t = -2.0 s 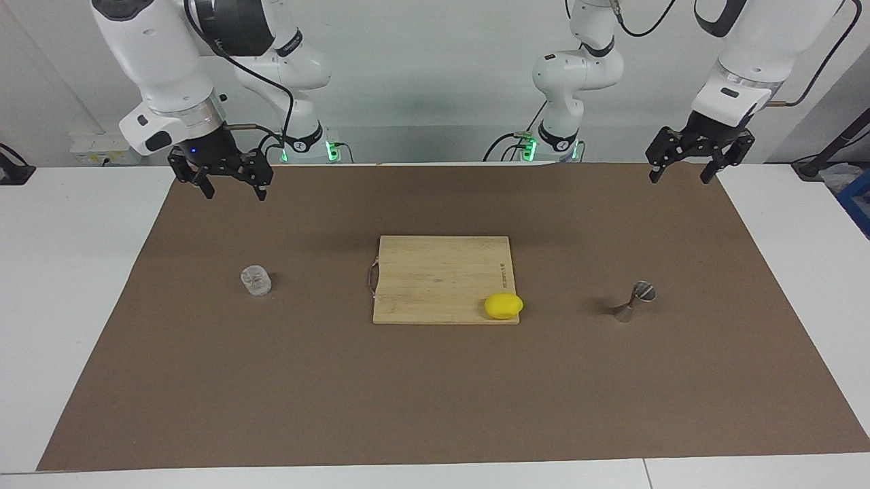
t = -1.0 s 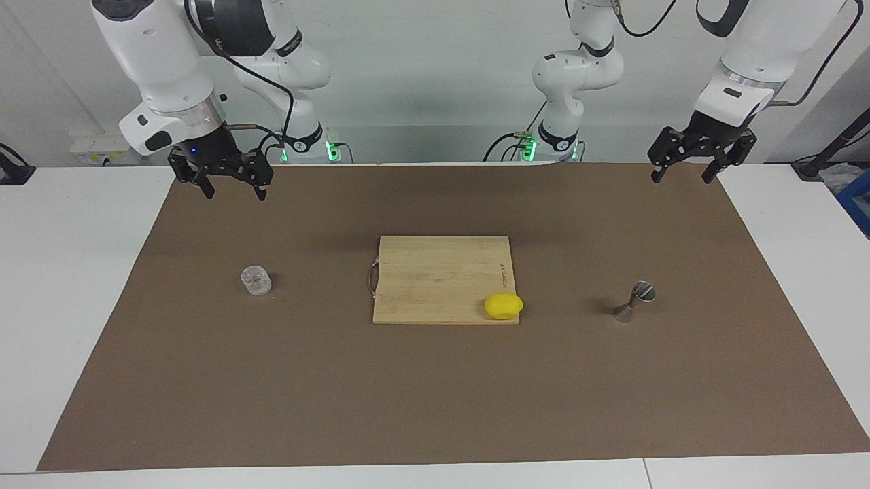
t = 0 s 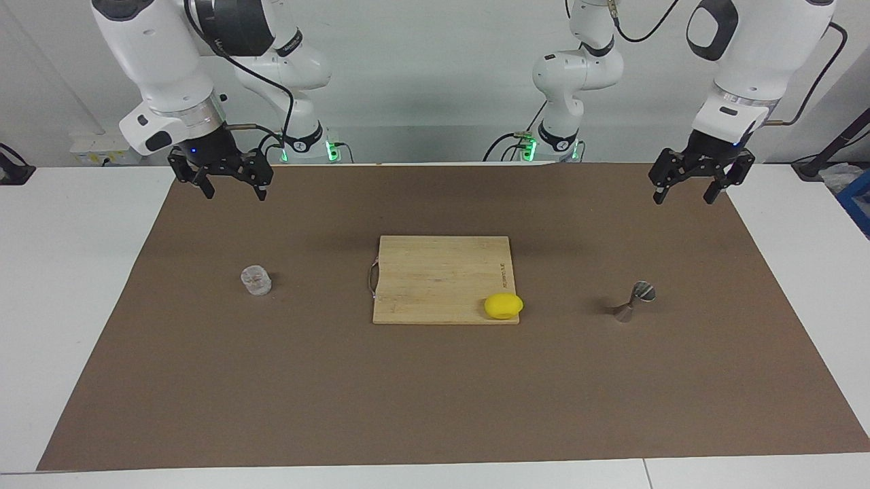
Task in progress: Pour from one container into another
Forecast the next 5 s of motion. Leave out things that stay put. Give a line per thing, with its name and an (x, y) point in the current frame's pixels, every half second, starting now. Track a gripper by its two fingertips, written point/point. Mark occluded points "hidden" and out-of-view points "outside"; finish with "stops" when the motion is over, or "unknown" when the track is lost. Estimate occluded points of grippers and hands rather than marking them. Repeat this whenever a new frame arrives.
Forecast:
robot's left gripper: (661, 199)/(708, 198) (666, 221)/(709, 219) (664, 230)/(706, 227) (663, 230)/(706, 227) (656, 227)/(699, 224) (640, 222)/(680, 233) (644, 225)/(677, 241) (661, 238)/(691, 260) (667, 253)/(691, 282) (661, 250)/(680, 284) (661, 255)/(679, 293)

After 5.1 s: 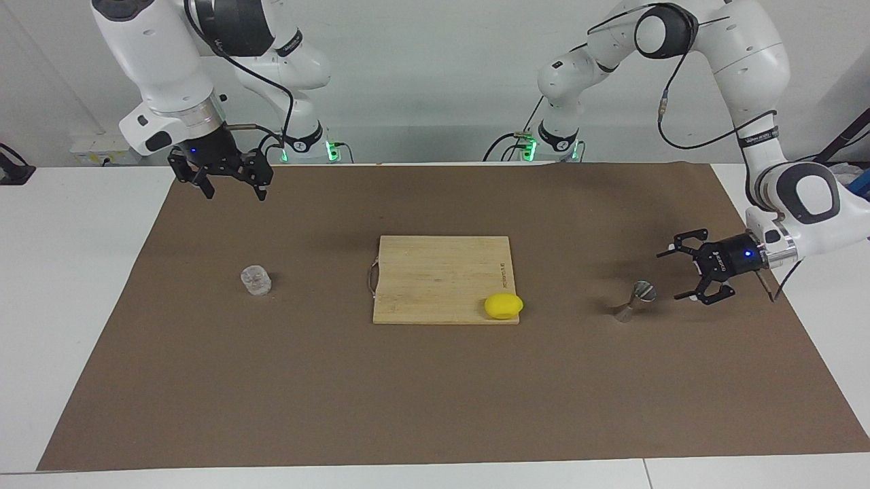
robot's left gripper: (659, 258)/(676, 296) (647, 264)/(660, 305) (650, 275)/(669, 314) (643, 279)/(663, 315) (638, 270)/(654, 306) (633, 269)/(648, 304) (631, 268)/(645, 303) (630, 271)/(642, 301) (630, 273)/(642, 301) (632, 278)/(644, 306) (632, 282)/(643, 305)

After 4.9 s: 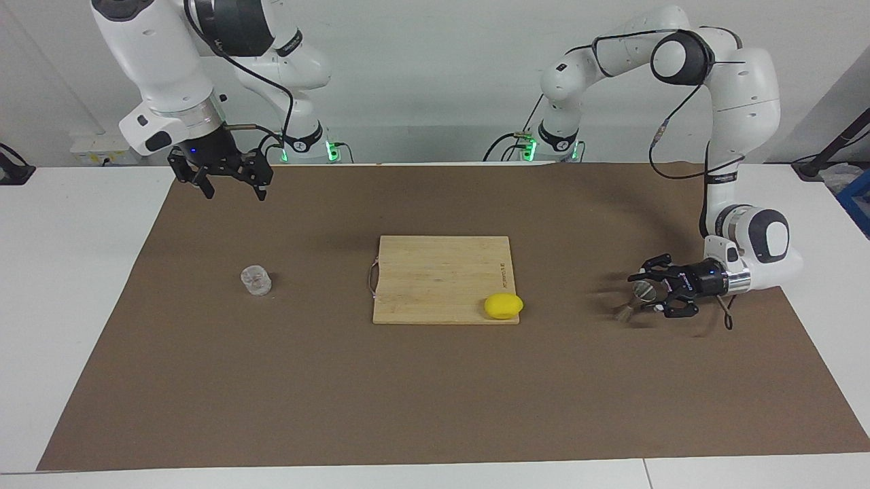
metal jigger: (633, 302) (633, 302) (631, 301) (614, 291) (579, 267) (539, 249) (498, 247) (465, 253) (439, 254) stops
robot's left gripper: (632, 281)/(644, 306) (633, 284)/(642, 304) (633, 284)/(642, 304) (616, 275)/(623, 294) (583, 248)/(587, 268) (544, 228)/(548, 248) (488, 228)/(492, 248) (455, 236)/(461, 255) (429, 236)/(435, 253) stops

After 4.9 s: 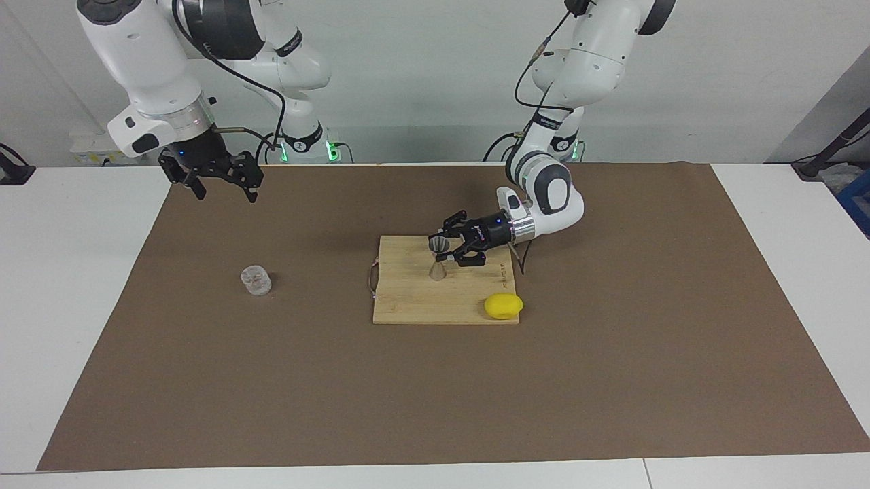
small clear glass: (256, 280) (256, 280) (256, 280) (256, 280) (256, 280) (256, 280) (256, 280) (256, 280) (256, 280) (263, 278) (294, 269)
robot's left gripper: (430, 243)/(437, 260) (430, 239)/(439, 262) (436, 237)/(449, 268) (463, 239)/(477, 270) (513, 232)/(526, 261) (569, 213)/(580, 241) (634, 188)/(644, 218) (693, 167)/(706, 198) (699, 145)/(719, 180) (691, 120)/(725, 154) (689, 90)/(736, 111)
robot's right gripper: (204, 196)/(252, 199) (204, 200)/(253, 199) (195, 210)/(245, 200) (187, 231)/(230, 209) (202, 257)/(232, 225) (218, 283)/(239, 249) (238, 293)/(255, 261) (248, 298)/(265, 267) (258, 294)/(267, 275) (262, 293)/(272, 275) (291, 288)/(301, 270)

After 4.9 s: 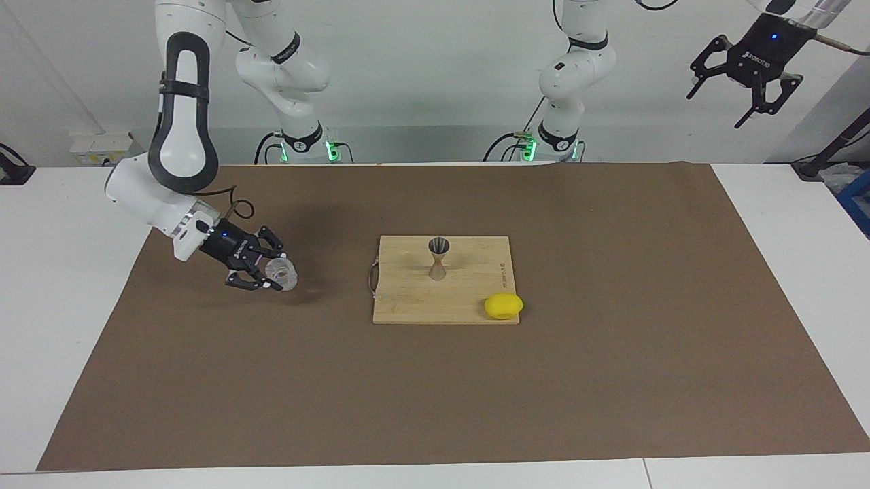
small clear glass: (281, 273) (325, 261) (369, 249) (395, 237) (412, 228) (421, 228) (421, 229) (420, 230) (420, 231) (417, 234) (417, 240)
robot's left gripper: (693, 97)/(737, 123) (688, 92)/(736, 108) (710, 94)/(762, 102) (727, 116)/(782, 115) (707, 164)/(755, 162) (702, 177)/(746, 177) (712, 157)/(757, 157) (703, 160)/(749, 161) (671, 157)/(718, 156) stops
robot's right gripper: (281, 288)/(292, 270) (315, 279)/(323, 261) (371, 265)/(378, 247) (389, 256)/(394, 239) (402, 246)/(406, 230) (415, 245)/(418, 229) (413, 246)/(415, 231) (419, 243)/(419, 228) (418, 245)/(417, 230) (416, 246)/(416, 231) (413, 254)/(416, 238)

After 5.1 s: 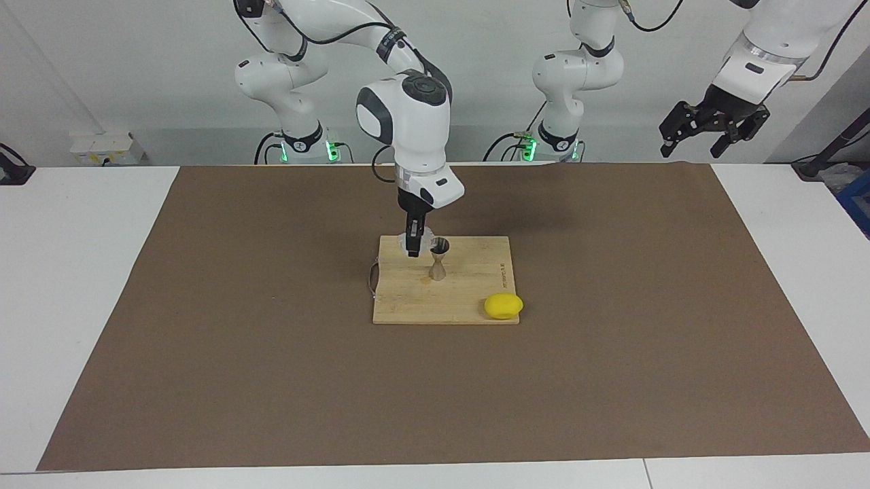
small clear glass: (417, 242) (410, 251) (391, 264) (354, 281) (324, 280) (294, 279) (287, 279) stops
robot's left gripper: (669, 154)/(715, 154) (671, 161)/(717, 161) (663, 161)/(709, 161) (658, 161)/(704, 162) stops
robot's right gripper: (414, 256)/(416, 240) (406, 264)/(409, 247) (384, 281)/(388, 263) (351, 298)/(355, 280) (307, 300)/(312, 283) (290, 294)/(296, 277) (288, 293)/(295, 272) (265, 293)/(278, 264) (254, 281)/(267, 251) (276, 259)/(297, 226) (272, 230)/(308, 201)

